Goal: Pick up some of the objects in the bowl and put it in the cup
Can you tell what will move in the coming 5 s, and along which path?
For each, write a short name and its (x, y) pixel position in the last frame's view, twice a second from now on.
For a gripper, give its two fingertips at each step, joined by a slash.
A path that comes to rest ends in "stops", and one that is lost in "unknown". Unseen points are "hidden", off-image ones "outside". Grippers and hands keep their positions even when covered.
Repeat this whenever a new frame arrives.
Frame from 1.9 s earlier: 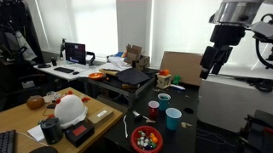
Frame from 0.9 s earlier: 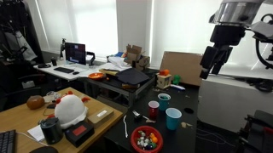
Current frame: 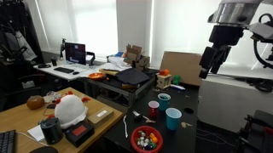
gripper: (212, 73)/(202, 77) (202, 75)/(191, 80) (188, 81)/(177, 86) (180, 90)/(170, 96) (171, 97)/(161, 103) (165, 103)/(154, 109) (163, 117)/(152, 124) (162, 125)/(150, 132) (162, 127)/(150, 133) (159, 132)/(147, 138) (159, 136)/(148, 143)

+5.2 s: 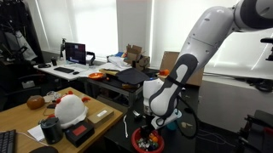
gripper: (159, 135)/(147, 141) (154, 131)/(142, 137) (153, 134)/(141, 141) (153, 137)/(143, 146) (153, 137)/(145, 147) (153, 137)/(147, 149) (153, 133)/(149, 146) (153, 135)/(149, 148) (154, 137)/(150, 151) (152, 135)/(148, 148) (151, 133)/(147, 146)

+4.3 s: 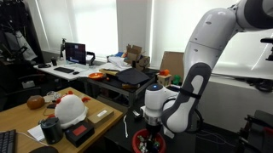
gripper: (154, 136)/(150, 150) (150, 133)/(146, 146) (152, 135)/(148, 149) (151, 138)/(149, 148) (151, 139)/(149, 145) (153, 132)/(148, 144) (153, 133)/(145, 145) (152, 129)/(141, 136) (152, 126)/(141, 131) (153, 129)/(141, 134) (153, 132)/(141, 138)

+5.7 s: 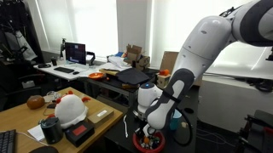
orange toy: (146, 139) (147, 136) (151, 134) (157, 128) (164, 112) (167, 97) (167, 88) (165, 82) (163, 78) (161, 81) (162, 86)
gripper: (148, 137)/(142, 140) (148, 135)/(143, 137) (150, 131)/(146, 134) (158, 131)/(154, 134) (164, 112)/(160, 114) (168, 95)/(164, 97) (169, 86)/(164, 87) (168, 80)/(163, 79) (166, 80)/(162, 80) (163, 84)/(159, 83) (164, 88)/(161, 87)

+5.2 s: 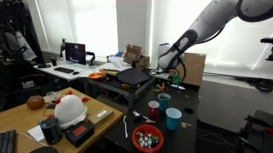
orange toy: (163, 88) (164, 89) (163, 91) (162, 95) (163, 96) (163, 96) (163, 96) (163, 96) hidden hidden hidden
gripper: (166, 90)/(162, 89) (167, 91)/(163, 90) (167, 90)/(163, 89) (168, 89)/(159, 87) (166, 92)/(154, 90) (177, 93)/(164, 95) (178, 105)/(166, 111) (177, 116)/(162, 121) (170, 120)/(154, 121) (166, 125)/(150, 123) (164, 130)/(149, 127)

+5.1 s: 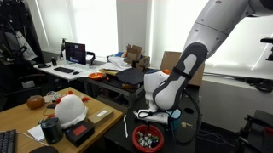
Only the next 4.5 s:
gripper: (164, 132)/(149, 129) (163, 138)/(148, 134) (159, 136)/(144, 132) (159, 135)/(145, 130) (159, 134)/(144, 130) (158, 137)/(144, 132) (159, 139)/(144, 134) (156, 137)/(143, 133) (151, 136)/(145, 134) (149, 134)/(143, 132)

